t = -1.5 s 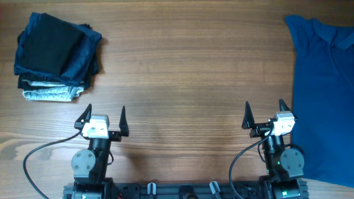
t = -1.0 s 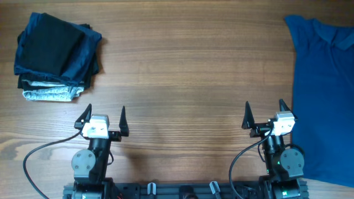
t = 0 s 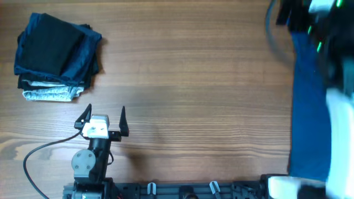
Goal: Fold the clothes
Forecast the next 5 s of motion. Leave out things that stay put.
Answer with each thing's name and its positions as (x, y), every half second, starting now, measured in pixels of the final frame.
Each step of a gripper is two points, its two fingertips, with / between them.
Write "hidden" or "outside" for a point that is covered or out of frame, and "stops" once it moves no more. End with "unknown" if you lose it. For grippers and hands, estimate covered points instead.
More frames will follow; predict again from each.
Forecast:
blue polo shirt: (327, 99) (327, 99) (327, 99) (309, 95) (278, 87) (248, 79) (232, 77) (227, 79) (221, 81) (226, 81) (236, 78)
robot's right gripper: outside (295, 13)/(296, 13) (294, 32)/(294, 32) (300, 25)/(300, 25) (297, 31)/(298, 31) (178, 41)/(178, 41) (132, 70)/(135, 69) (286, 58)/(290, 61) (313, 97)/(314, 98) (329, 68)/(329, 68) (347, 32)/(350, 35)

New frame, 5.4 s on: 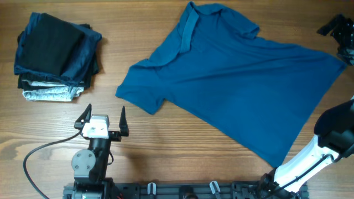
robot's left gripper: (91, 105)/(122, 107) (92, 85)/(125, 94) outside/(185, 11) (178, 33)/(190, 41) (179, 41)/(191, 50) (175, 41)/(189, 51) (174, 44)/(177, 47) (128, 27)/(140, 29) (169, 15)/(170, 15) (174, 24)/(175, 24) (125, 10)/(145, 12)

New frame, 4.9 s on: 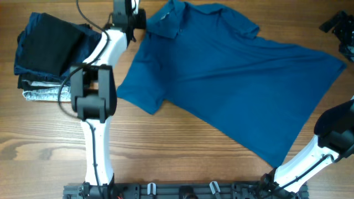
blue polo shirt: (233, 76) (233, 76) (233, 76) (233, 76) (234, 76) (240, 79) (248, 84) stops
robot's left gripper: (134, 12)/(145, 13) (145, 82)/(145, 82) (144, 89)/(144, 89) (145, 81)/(147, 80) (144, 74)/(146, 74) (125, 74)/(136, 71) (134, 83)/(143, 80) (153, 75)/(160, 75) (150, 86)/(154, 86) (127, 104)/(128, 104) (135, 105)/(149, 104)
robot's right gripper: (321, 27)/(340, 47) (321, 27)/(340, 47) (317, 54)/(320, 58) (302, 116)/(303, 116) (314, 112)/(315, 112) (280, 132)/(282, 134) (319, 145)/(321, 148) (332, 84)/(348, 109) outside stops

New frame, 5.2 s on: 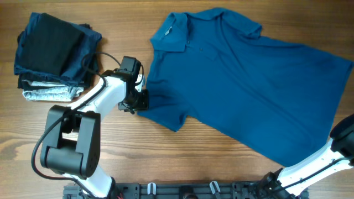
blue polo shirt: (250, 85) (241, 90) (235, 93) (233, 95) (230, 97) (228, 99) stops
robot's left gripper: (138, 108)/(147, 108) (130, 129)/(130, 129) (117, 125)/(134, 120) (164, 40)/(164, 40) (153, 72)/(153, 72) (141, 46)/(155, 47) (205, 13)/(209, 17) (196, 34)/(205, 51) (197, 37)/(205, 52) (194, 36)/(199, 46) (197, 37)/(203, 49)

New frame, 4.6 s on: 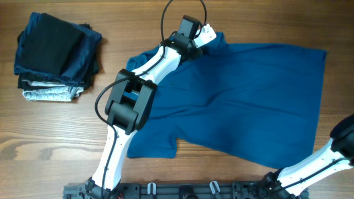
robot's left gripper: (194, 36)/(199, 46) (198, 38)/(204, 48) (202, 39)/(206, 47) (206, 39)/(209, 47) (208, 43)/(209, 45) (204, 30)/(204, 30) (192, 19)/(197, 25) (192, 21)/(206, 41) (194, 18)/(205, 36) (198, 24)/(206, 39) (197, 16)/(202, 22)

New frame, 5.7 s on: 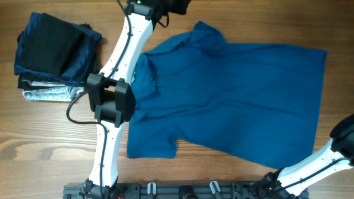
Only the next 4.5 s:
robot's left gripper: outside (200, 35)/(201, 35) (193, 25)/(195, 25) (160, 20)/(161, 20) (176, 51)/(177, 51) (175, 48)/(176, 48) (153, 22)/(156, 22) (177, 17)/(178, 17) (203, 35)/(203, 35) (187, 29)/(188, 29)

